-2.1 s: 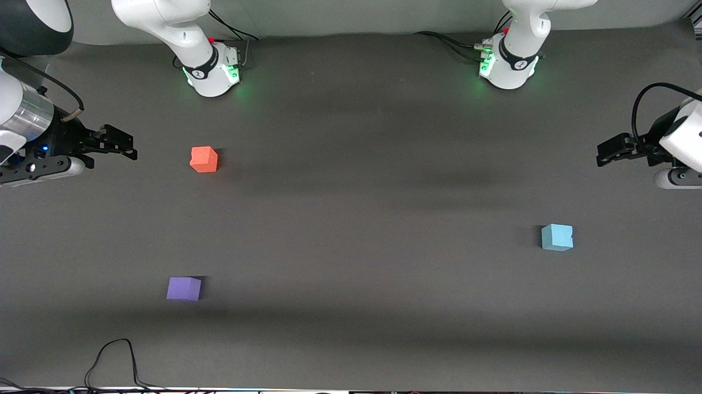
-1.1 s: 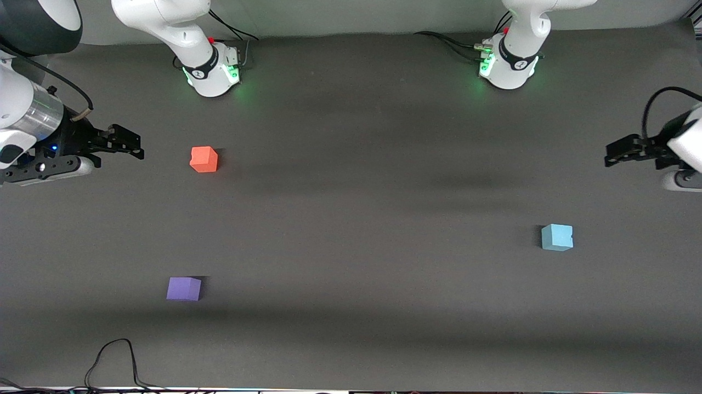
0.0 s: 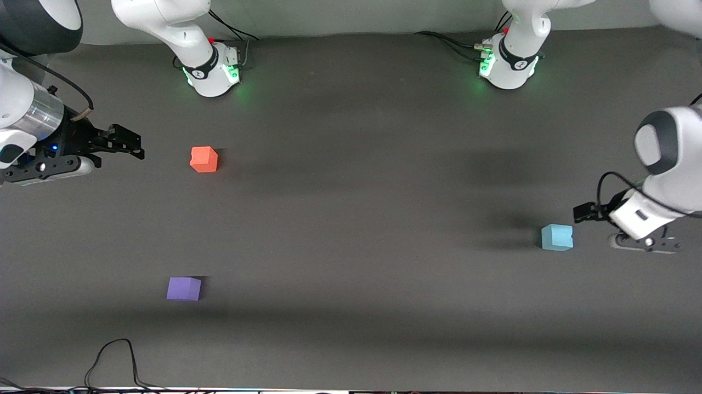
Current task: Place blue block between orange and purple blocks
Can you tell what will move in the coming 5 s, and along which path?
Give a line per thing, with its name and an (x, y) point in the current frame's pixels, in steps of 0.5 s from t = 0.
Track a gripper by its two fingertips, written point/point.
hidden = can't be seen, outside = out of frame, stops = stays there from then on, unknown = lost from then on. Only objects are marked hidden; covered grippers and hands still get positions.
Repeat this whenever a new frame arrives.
light blue block: (557, 238) (557, 238) (557, 238) (557, 238) (563, 236) (570, 234) hidden hidden hidden hidden (335, 196)
robot's left gripper: (578, 219)/(615, 222) (556, 237)/(589, 240) (544, 242)/(575, 246) (543, 238)/(568, 241) (557, 242)/(576, 244) (537, 237)/(559, 236) (408, 214)/(426, 210) (329, 191)/(346, 189) (326, 198)/(342, 196) (322, 199)/(350, 196) (371, 206)/(407, 201)

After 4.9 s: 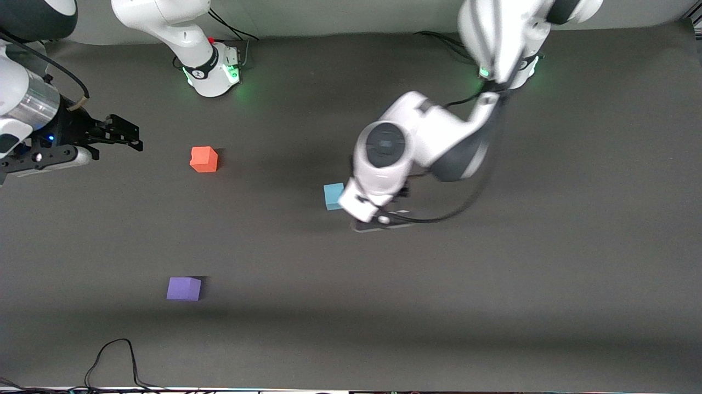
light blue block: (335, 196) (335, 196) (335, 196) (335, 196) (335, 196) (335, 196) hidden hidden (315, 182) (262, 167) (200, 175)
robot's left gripper: (356, 204)/(391, 199) (495, 196)/(533, 195) (586, 181)/(627, 181) (598, 169)/(642, 170) (598, 165)/(643, 165) stops
robot's right gripper: (100, 155)/(140, 148) (200, 144)/(240, 141) (285, 141)/(322, 138) (311, 158)/(344, 153) (316, 178)/(346, 175) (319, 195)/(348, 192) (320, 197)/(347, 194) (326, 198)/(342, 197) (303, 187)/(321, 187) (249, 155)/(271, 154) (174, 174)/(194, 170)

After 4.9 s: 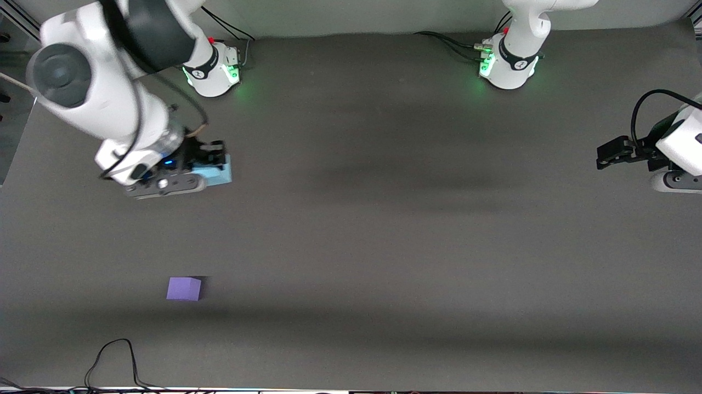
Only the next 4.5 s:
light blue block: (215, 170) (163, 189) (158, 205) (188, 215) (194, 217) stops
robot's right gripper: (198, 169)/(220, 166) (123, 191)/(141, 188) (147, 206)/(164, 203) (179, 215)/(195, 214) (184, 217)/(201, 215) (186, 221)/(203, 219) (180, 225)/(206, 222) (148, 226)/(177, 219) (119, 207)/(152, 198) (107, 161)/(144, 152)

